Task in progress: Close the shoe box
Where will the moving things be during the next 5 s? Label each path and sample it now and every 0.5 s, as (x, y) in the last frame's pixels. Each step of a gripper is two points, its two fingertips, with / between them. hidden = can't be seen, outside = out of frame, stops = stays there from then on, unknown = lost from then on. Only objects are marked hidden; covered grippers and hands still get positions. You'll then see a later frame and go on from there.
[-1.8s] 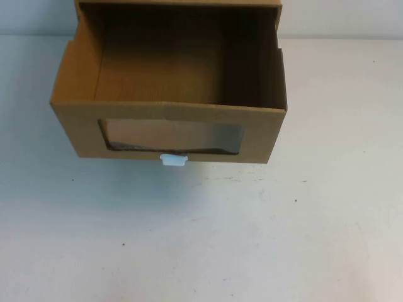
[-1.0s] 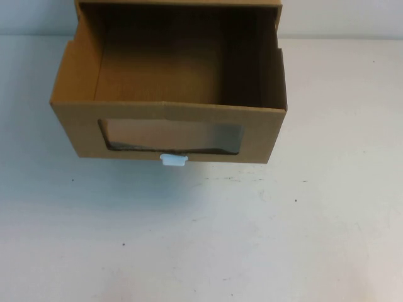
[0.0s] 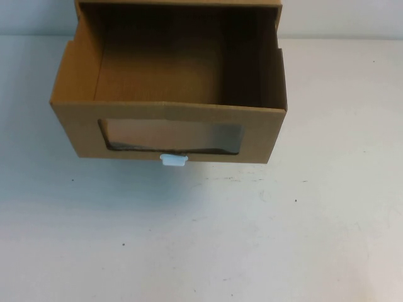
right gripper: outside outside outside outside outside outside outside outside (264, 144)/(266, 158) (155, 135)/(159, 148) (140, 103)/(144, 116)

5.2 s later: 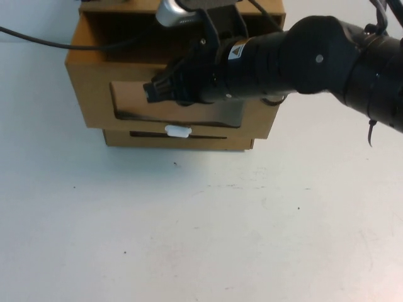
brown cardboard shoe box drawer: (177, 72) (181, 58) (181, 48) (181, 41) (181, 44) (181, 48) (182, 47) (183, 44) (181, 38) stops
right gripper: (145, 87)/(149, 100) (177, 49)/(180, 62) (175, 37)/(177, 49) (173, 35)/(175, 48) (171, 28)/(172, 42) (170, 10)/(171, 24) (171, 18)/(171, 32) (176, 20)/(176, 35) outside (378, 87)/(380, 104) outside

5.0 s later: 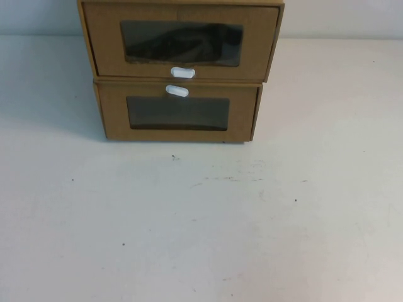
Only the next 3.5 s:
right gripper: outside (399, 256)/(402, 260) (399, 261)/(392, 272) outside outside outside outside outside

